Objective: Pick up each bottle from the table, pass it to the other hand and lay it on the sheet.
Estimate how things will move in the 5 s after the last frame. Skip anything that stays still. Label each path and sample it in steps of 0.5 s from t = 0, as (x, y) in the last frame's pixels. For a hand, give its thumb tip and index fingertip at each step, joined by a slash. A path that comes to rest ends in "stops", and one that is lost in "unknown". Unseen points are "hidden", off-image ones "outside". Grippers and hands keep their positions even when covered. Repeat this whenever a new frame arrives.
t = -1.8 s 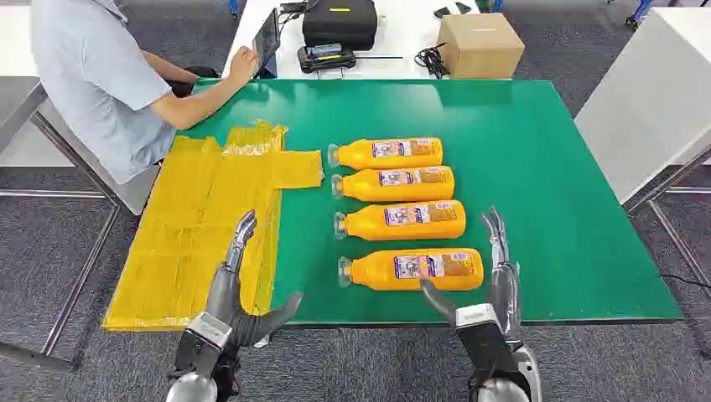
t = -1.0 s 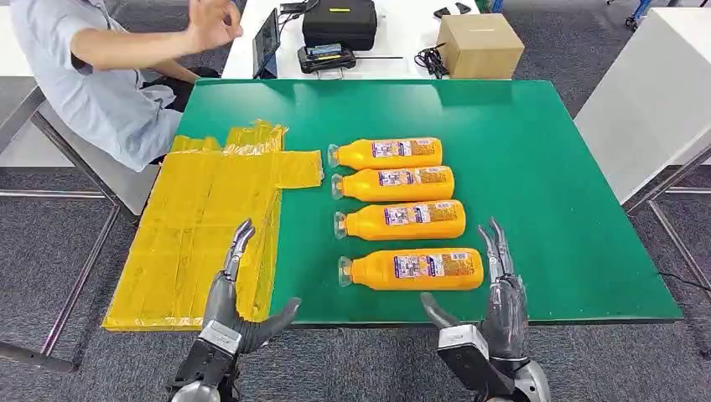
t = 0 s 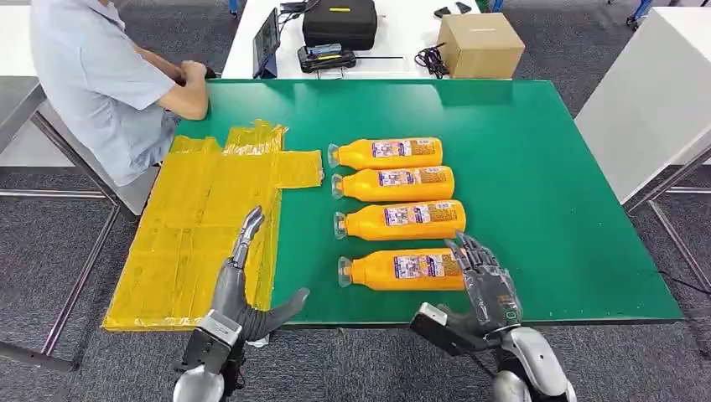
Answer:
orange detergent bottle: (411, 270) (411, 270) (411, 270) (411, 270) (411, 270) (411, 267) (415, 267) (414, 266) (400, 265) (369, 260) (337, 251)
left robot hand: (307, 291)/(261, 209) (314, 294)/(272, 210) (321, 297)/(282, 212) (328, 299)/(291, 212) (332, 301)/(296, 212) (334, 302)/(300, 213) (336, 302)/(302, 214) (332, 298)/(295, 211) (319, 289)/(284, 211) (315, 290)/(290, 227) (321, 293)/(300, 237)
right robot hand: (433, 308)/(448, 241) (431, 307)/(443, 243) (429, 306)/(437, 245) (426, 303)/(427, 244) (423, 297)/(427, 239) (424, 294)/(426, 236) (428, 293)/(430, 242) (430, 292)/(431, 247) (421, 295)/(419, 249) (392, 295)/(389, 243) (358, 290)/(359, 234)

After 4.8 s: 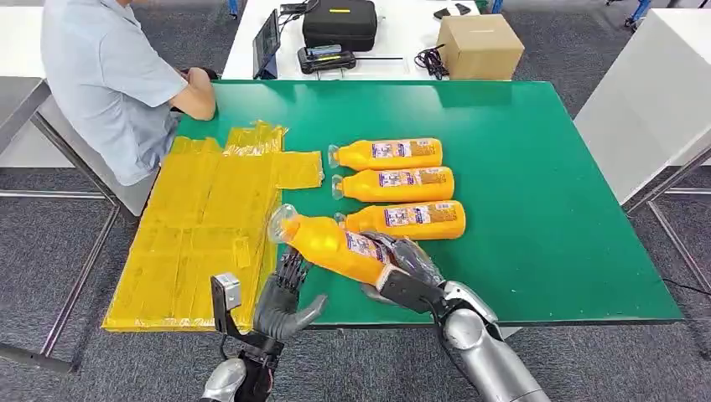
orange detergent bottle: (342, 251) (329, 252) (315, 253) (309, 253) (313, 253) (298, 234) (248, 235) (231, 249) (232, 251) (235, 241) (235, 239)
smartphone: (291, 7) (291, 7) (291, 7) (291, 7) (291, 7) (291, 7) hidden hidden hidden (204, 26) (202, 23)
left robot hand: (323, 298)/(301, 242) (318, 286)/(298, 231) (312, 275)/(296, 219) (314, 268)/(295, 214) (327, 270)/(295, 218) (317, 258)/(300, 201) (282, 257)/(280, 201) (264, 272)/(273, 223) (261, 279)/(275, 231) (262, 274)/(277, 226) (265, 277)/(279, 226)
right robot hand: (364, 289)/(364, 233) (349, 292)/(351, 236) (333, 295)/(337, 239) (320, 299)/(329, 240) (313, 306)/(329, 238) (322, 301)/(343, 231) (331, 292)/(347, 214) stops
person's right hand: (196, 70)/(206, 73) (196, 70)/(206, 73) (196, 69)/(206, 72) (196, 69)/(207, 72) (199, 69)/(209, 72) (204, 69)/(213, 73) (208, 63)/(217, 68) (206, 25)/(219, 26) (203, 7)/(218, 12) (199, 18)/(215, 30) (188, 24)/(209, 28)
person's left hand: outside outside outside outside outside (264, 3)/(276, 2) outside (182, 3)/(194, 2) (182, 9)/(195, 10) (181, 17)/(196, 24) (179, 16)/(195, 23)

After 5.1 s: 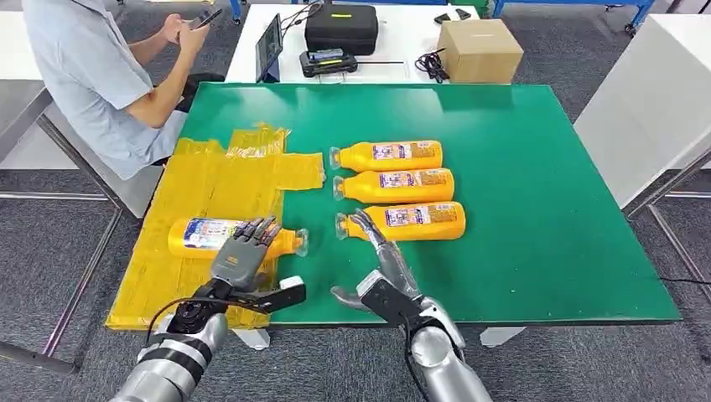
orange detergent bottle: (401, 221) (401, 221) (401, 221) (401, 221) (401, 221) (401, 221) (401, 221) (401, 221) (405, 234) (409, 248) (411, 249)
smartphone: (201, 22) (197, 19) (181, 13) (134, 1) (143, 2) (144, 3) (145, 5) (163, 12) (189, 26) (198, 30) (183, 20)
left robot hand: (265, 278)/(280, 227) (296, 276)/(291, 215) (322, 278)/(299, 207) (329, 293)/(294, 213) (333, 297)/(298, 213) (335, 297)/(302, 214) (337, 298)/(303, 214) stops
right robot hand: (332, 290)/(350, 215) (349, 289)/(368, 215) (372, 287)/(392, 213) (414, 278)/(433, 208) (433, 269)/(437, 207) (431, 269)/(429, 208) (435, 267)/(432, 207) (437, 267)/(433, 207) (438, 267)/(434, 205) (438, 267)/(436, 207) (438, 270)/(439, 213)
person's right hand: (185, 24)/(208, 27) (203, 31)/(218, 35) (221, 44)/(231, 49) (240, 79)/(250, 82) (239, 77)/(249, 80) (239, 77)/(249, 80) (241, 78)/(251, 82) (283, 158)/(304, 157) (327, 227)/(347, 219) (329, 220)/(342, 212) (295, 164)/(307, 159)
person's left hand: (179, 16)/(194, 22) (182, 13)/(193, 25) (174, 10)/(182, 22) (131, 4)/(150, 2) (134, 7)/(160, 4) (135, 8)/(163, 8) (136, 9)/(164, 8) (152, 19)/(180, 10) (177, 34)/(205, 21) (185, 40)/(214, 27) (172, 28)/(201, 19)

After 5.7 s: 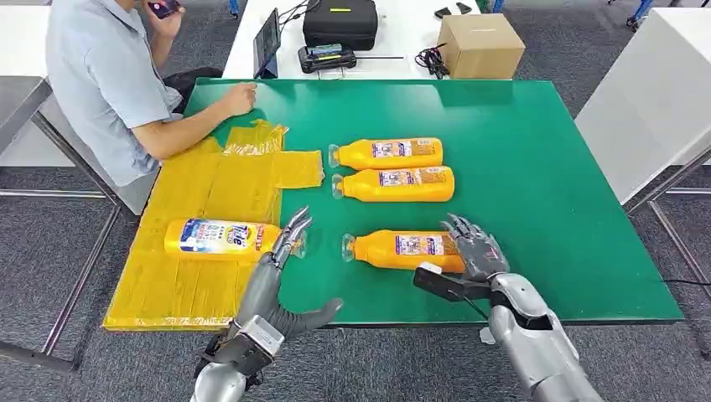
orange detergent bottle: (235, 239) (235, 239) (235, 239) (230, 210) (224, 175) (222, 147) (228, 132) stops
orange detergent bottle: (413, 250) (418, 242) (417, 239) (390, 241) (356, 243) (325, 244) (299, 244) (292, 243) (292, 241) (282, 246) (265, 241)
smartphone: (162, 6) (150, 2) (152, 3) (151, 5) (151, 7) (146, 6) (136, 2) (137, 1) (140, 2) (143, 2) (145, 4)
left robot hand: (340, 302)/(311, 217) (347, 303)/(318, 218) (337, 292)/(300, 205) (328, 286)/(293, 209) (319, 281)/(289, 217) (315, 275)/(288, 218) (318, 269)/(292, 208) (318, 265)/(301, 217) (316, 268)/(288, 214) (292, 274)/(291, 218) (276, 271)/(278, 217)
right robot hand: (438, 273)/(442, 222) (442, 264)/(448, 223) (446, 273)/(450, 228) (419, 279)/(423, 230) (385, 284)/(389, 230) (353, 288)/(358, 232) (325, 291)/(332, 235) (318, 295)/(325, 237) (336, 309)/(340, 241) (372, 290)/(380, 226) (368, 286)/(378, 220)
person's right hand: (247, 86)/(257, 86) (244, 82)/(254, 82) (249, 66)/(257, 62) (232, 94)/(243, 88) (210, 133)/(224, 125) (201, 138)/(217, 132) (213, 91)/(226, 94) (218, 86)/(230, 90) (219, 86)/(231, 90) (218, 85)/(230, 88) (216, 81)/(226, 78)
person's left hand: (152, 11)/(181, 8) (139, 8)/(168, 3) (140, 9)/(170, 5) (139, 11)/(169, 6) (138, 13)/(167, 7) (134, 12)/(163, 6) (125, 7)/(155, 3) (126, 6)/(156, 3) (127, 7)/(157, 4) (131, 8)/(160, 5) (134, 10)/(163, 5)

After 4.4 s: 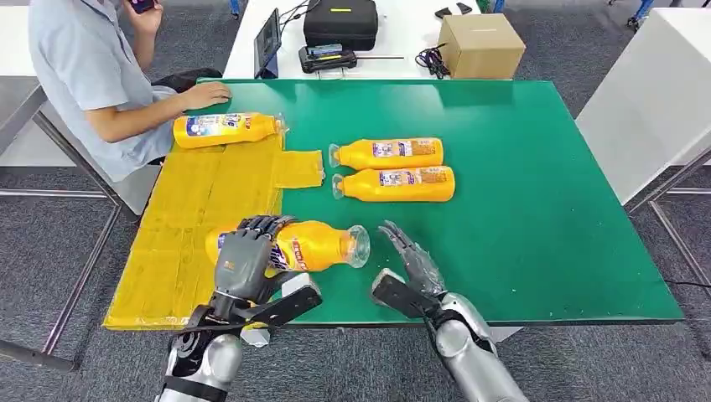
orange detergent bottle: (286, 247) (268, 242) (250, 237) (241, 237) (243, 241) (250, 241) (253, 241) (253, 241) (246, 237) (229, 203) (221, 173)
orange detergent bottle: (394, 184) (394, 184) (394, 184) (394, 184) (394, 184) (394, 184) (397, 205) (401, 239) (403, 253) stops
smartphone: (142, 2) (145, 3) (147, 5) (154, 9) (170, 16) (181, 19) (197, 30) (219, 46) (222, 51) (212, 49) (207, 44)
left robot hand: (295, 274)/(293, 219) (279, 271)/(280, 217) (263, 268)/(268, 215) (255, 267)/(262, 214) (267, 270)/(276, 217) (301, 275)/(293, 211) (320, 276)/(295, 201) (322, 274)/(288, 193) (324, 275)/(287, 192) (324, 278)/(292, 195) (328, 281)/(296, 198)
right robot hand: (373, 291)/(380, 227) (369, 287)/(378, 221) (365, 283)/(377, 216) (362, 280)/(375, 213) (362, 283)/(376, 215) (375, 283)/(394, 215) (395, 276)/(410, 209) (418, 267)/(420, 203) (427, 274)/(425, 215) (428, 289)/(429, 233) (429, 286)/(432, 230)
person's right hand: (219, 86)/(231, 90) (216, 82)/(227, 80) (214, 78)/(223, 70) (231, 98)/(244, 88) (295, 160)/(314, 153) (328, 189)/(346, 182) (332, 205)/(350, 197) (336, 229)/(355, 219) (289, 236)/(310, 224) (231, 205)/(257, 197) (214, 114)/(229, 114)
person's left hand: (130, 8)/(160, 4) (133, 10)/(162, 5) (136, 12)/(164, 5) (143, 18)/(170, 8) (158, 26)/(184, 11) (167, 32)/(195, 14) (183, 36)/(205, 27) (206, 41)/(218, 47) (206, 43)/(217, 56) (191, 42)/(204, 54) (191, 36)/(204, 47)

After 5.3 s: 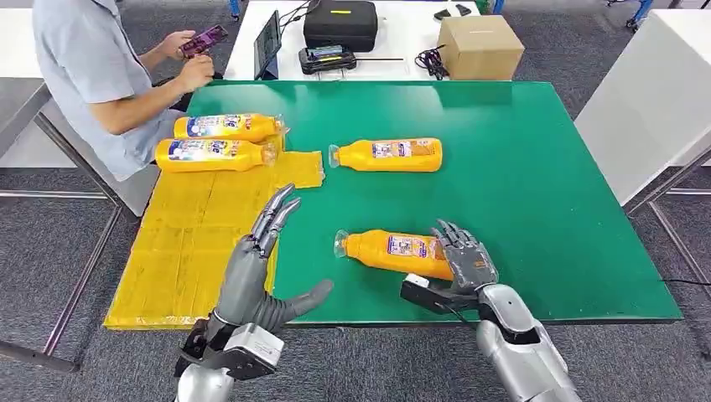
orange detergent bottle: (404, 254) (408, 247) (409, 245) (384, 255) (355, 241) (318, 255) (302, 254) (302, 255) (297, 253) stops
smartphone: (203, 41) (202, 40) (208, 32) (228, 13) (262, 2) (278, 6) stops
left robot hand: (330, 283)/(299, 199) (334, 282)/(304, 197) (337, 281)/(307, 197) (307, 265)/(264, 181) (311, 279)/(286, 218) (315, 282)/(291, 225) (312, 275)/(292, 211) (312, 275)/(291, 212) (308, 269)/(294, 217) (303, 262)/(298, 221) (306, 262)/(301, 222)
right robot hand: (430, 284)/(433, 229) (434, 278)/(439, 231) (435, 276)/(440, 231) (412, 294)/(414, 245) (384, 285)/(390, 231) (351, 295)/(353, 238) (338, 298)/(340, 240) (337, 299)/(339, 241) (333, 301)/(335, 235) (329, 304)/(331, 230) (330, 306)/(332, 232)
person's right hand: (203, 59)/(212, 64) (218, 42)/(227, 46) (228, 53)/(235, 56) (216, 51)/(224, 52) (193, 56)/(202, 58) (207, 72)/(216, 74) stops
person's left hand: (191, 32)/(204, 43) (187, 32)/(201, 41) (202, 28)/(212, 40) (217, 6)/(237, 14) outside (264, 3)/(276, 1) (198, 70)/(208, 73) (190, 72)/(201, 77) stops

